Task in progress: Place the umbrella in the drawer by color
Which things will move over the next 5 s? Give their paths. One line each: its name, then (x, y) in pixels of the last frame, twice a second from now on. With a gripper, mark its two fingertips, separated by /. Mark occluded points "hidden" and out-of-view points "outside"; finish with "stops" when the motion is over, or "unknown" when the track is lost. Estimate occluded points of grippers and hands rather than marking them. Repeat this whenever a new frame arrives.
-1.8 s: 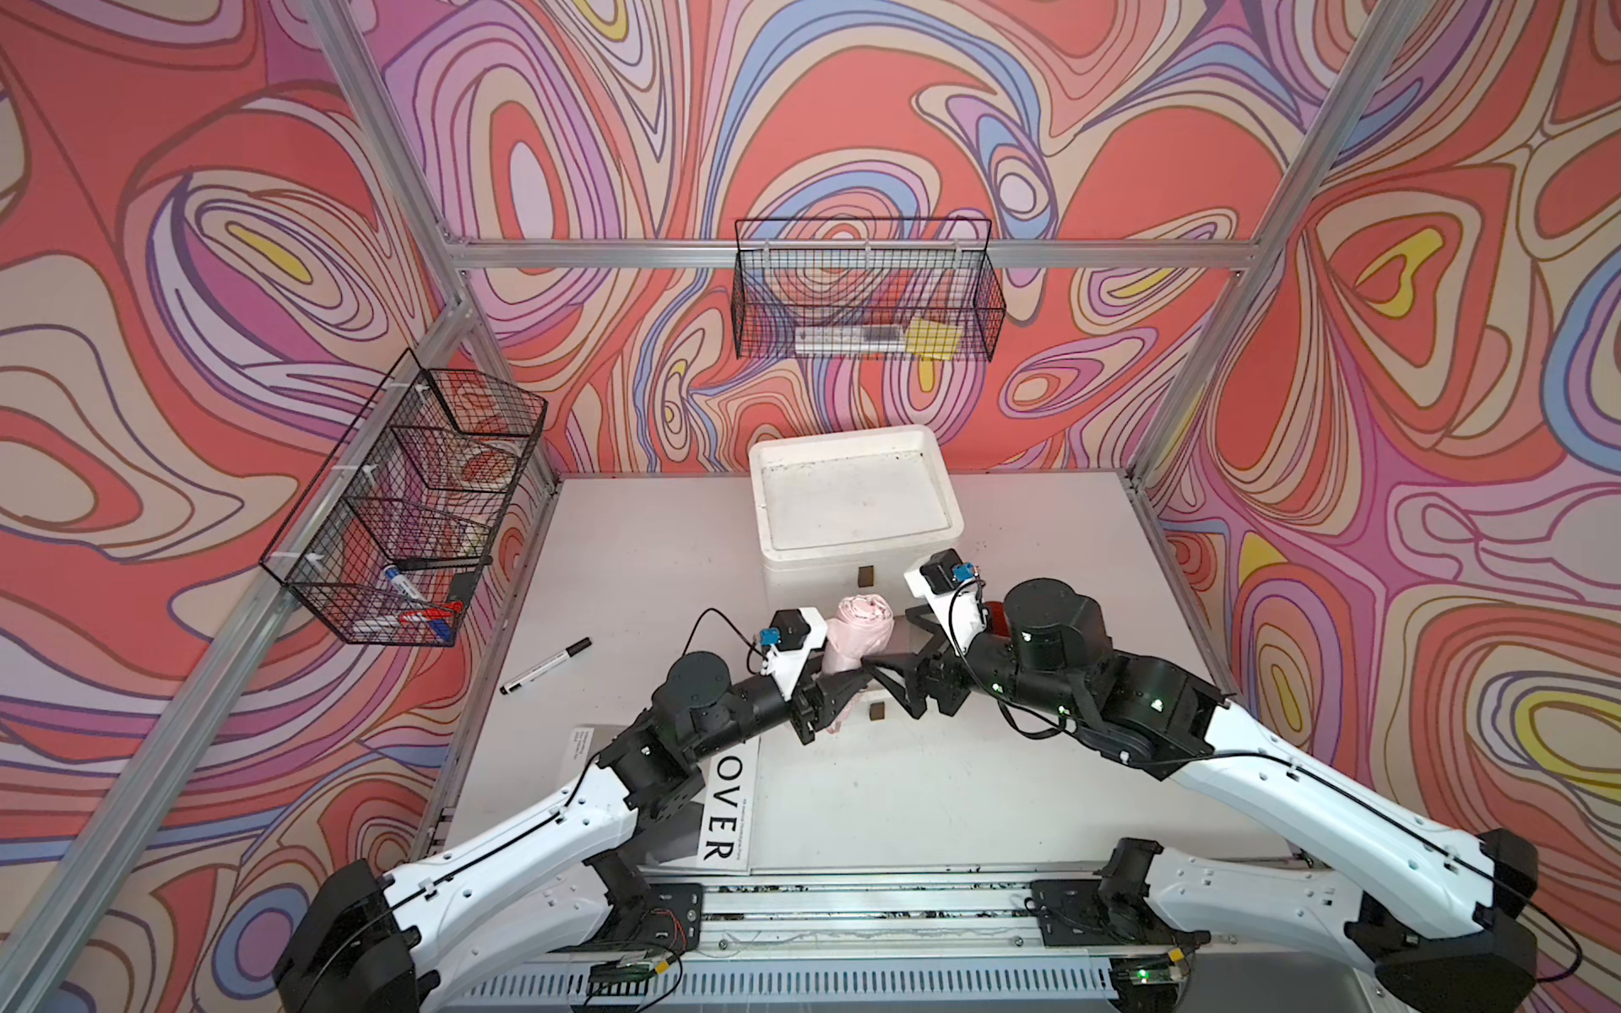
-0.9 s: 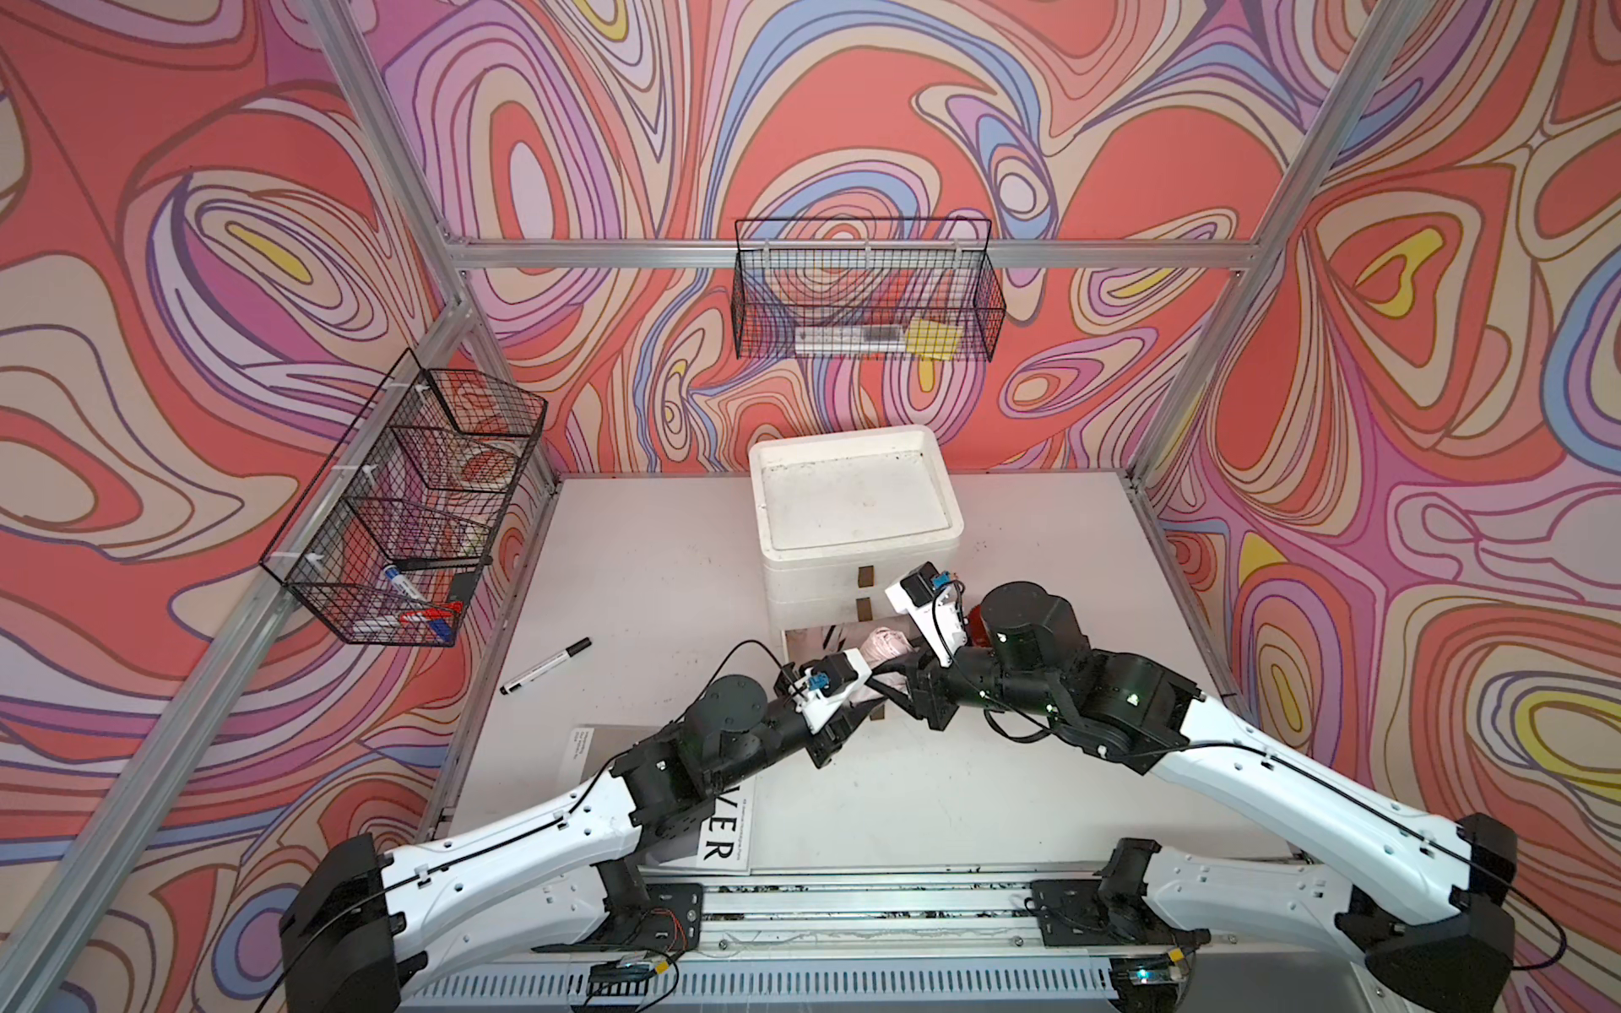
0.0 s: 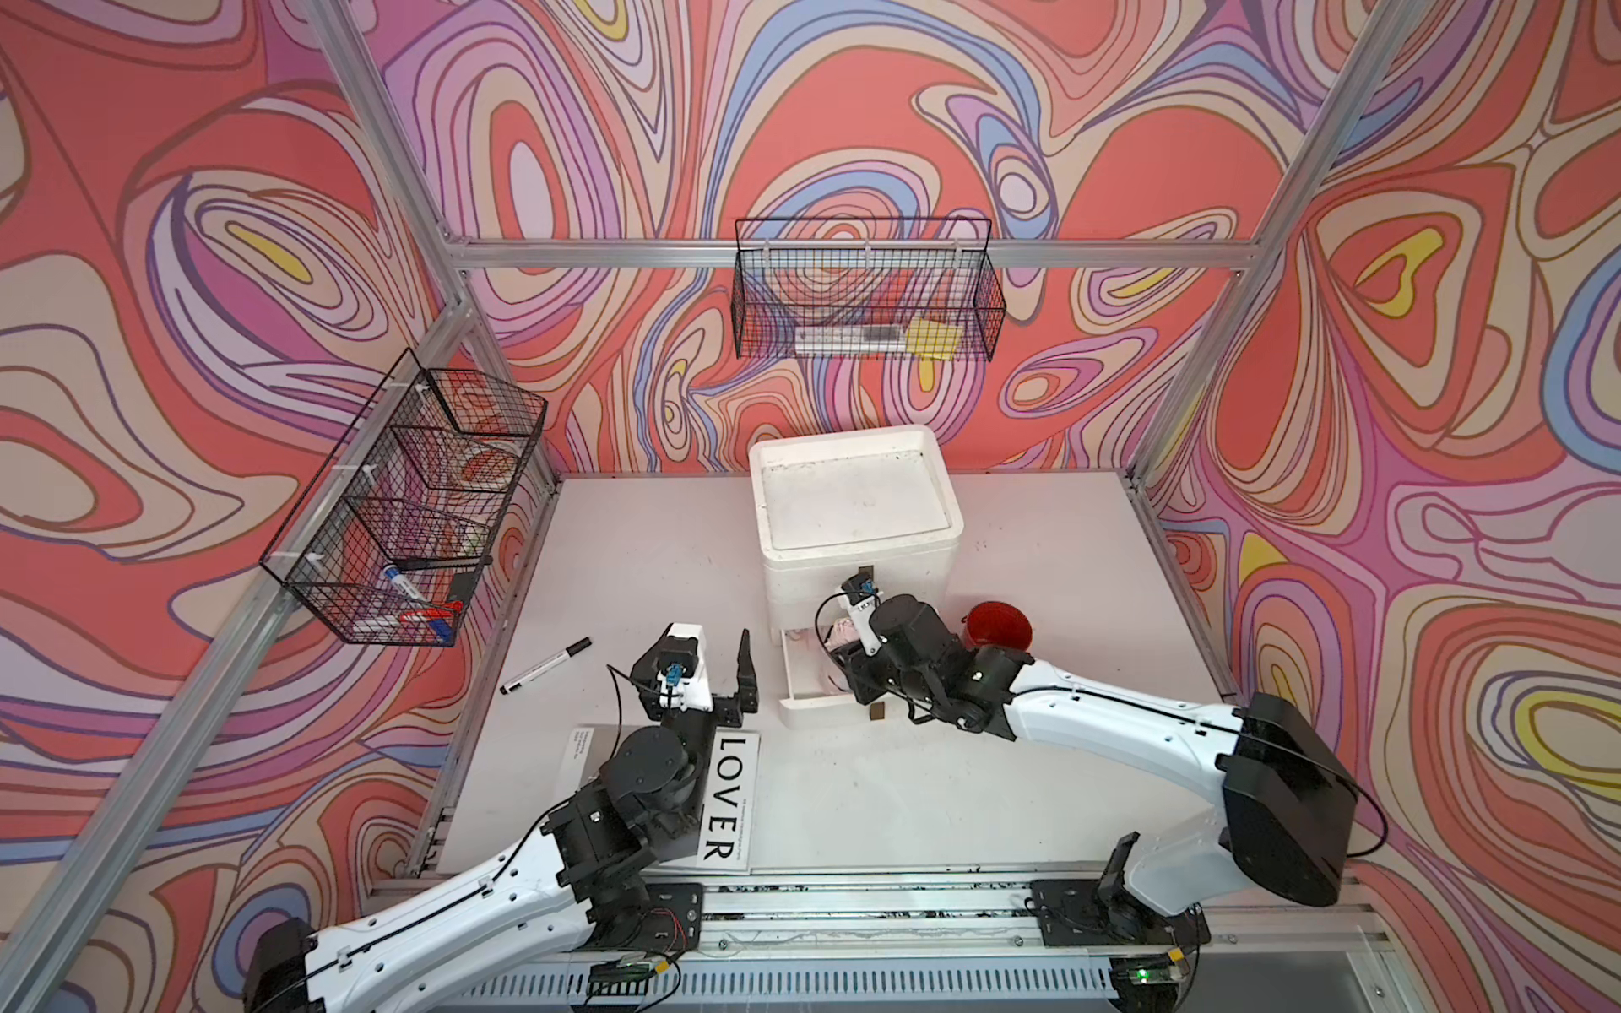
white drawer cabinet: (856, 529) (856, 529) (856, 529) (856, 529) (856, 529) (857, 529) (859, 527) (846, 535) (840, 550) (845, 563) (844, 563)
robot's left gripper: (677, 626)/(748, 632) (671, 628)/(743, 629) (669, 629)/(742, 629) (652, 628)/(725, 611) (692, 535)/(761, 512) (731, 492)/(787, 477) (753, 493)/(765, 490) (727, 514)/(740, 510) (727, 525)/(740, 522) stops
robot's right gripper: (832, 654)/(852, 643) (864, 631)/(904, 622) (902, 617)/(962, 601) (919, 642)/(978, 620) (925, 648)/(982, 625) (930, 645)/(986, 619) (917, 654)/(968, 626) (878, 703)/(927, 673) (880, 739)/(932, 720) (824, 677)/(877, 659) (814, 685)/(865, 668)

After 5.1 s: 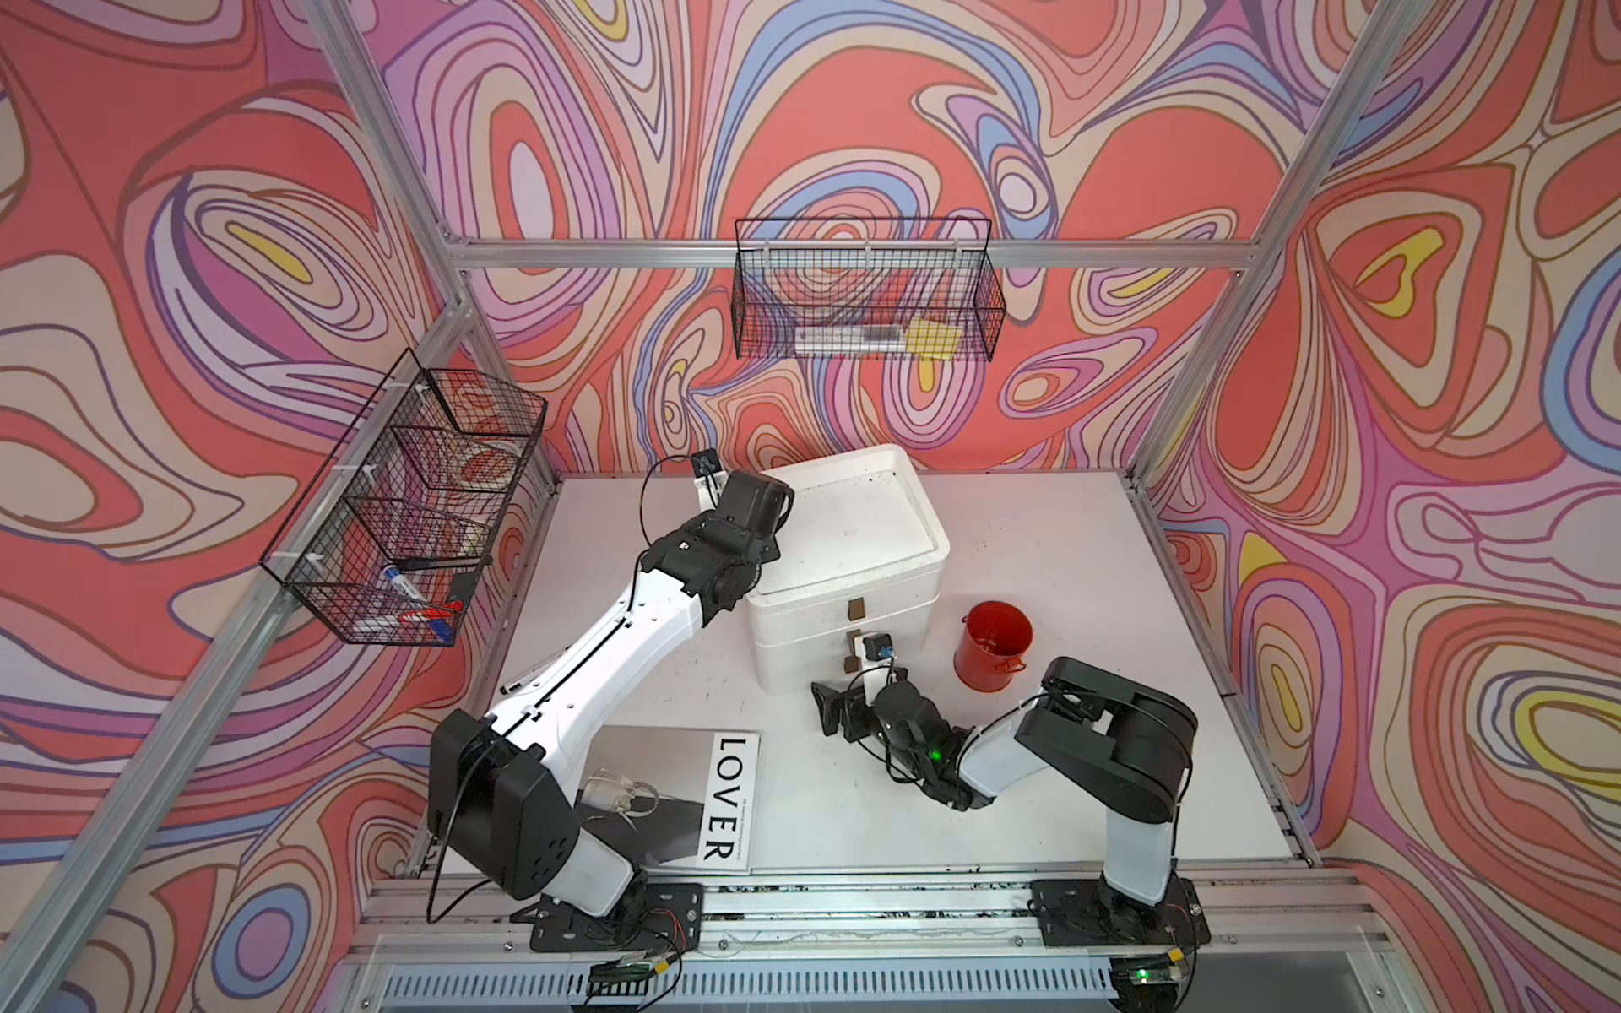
white drawer cabinet: (843, 562) (848, 566) (855, 574) (868, 587) stops
robot's left gripper: (731, 534)/(744, 530) (734, 533)/(748, 530) (746, 532)/(760, 529) (762, 538)/(783, 537) (734, 577)/(798, 572) (660, 606)/(732, 610) (637, 634)/(713, 645) (642, 636)/(717, 646) (646, 638)/(721, 648) (628, 643)/(703, 642) (619, 641)/(691, 631)
robot's right gripper: (814, 685)/(865, 668) (820, 677)/(872, 657) (876, 655)/(935, 633) (991, 628)/(1069, 624) (1026, 640)/(1107, 645) (1068, 637)/(1154, 648) (1054, 640)/(1126, 649) (1053, 607)/(1119, 623) (1035, 602)/(1097, 611) (1035, 577)/(1097, 588) (1035, 578)/(1095, 588)

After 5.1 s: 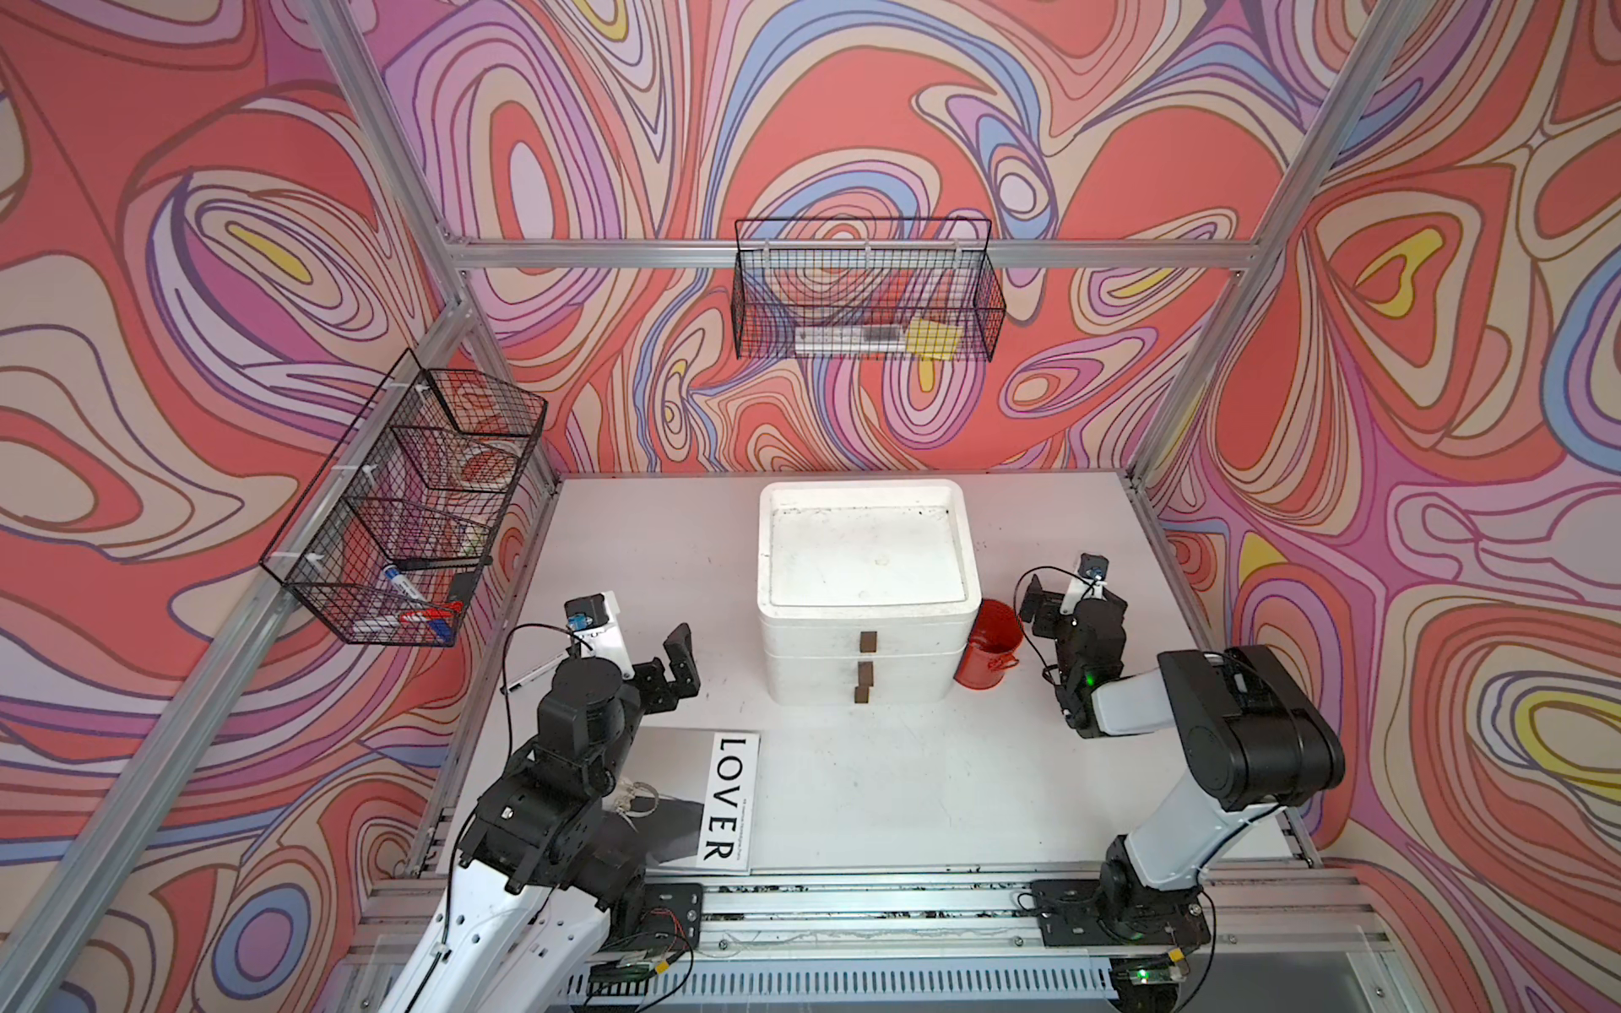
robot's left gripper: (613, 640)/(686, 628) (597, 639)/(671, 619) (594, 650)/(661, 620) (585, 656)/(652, 634) (608, 627)/(672, 615) (612, 608)/(675, 602) stops

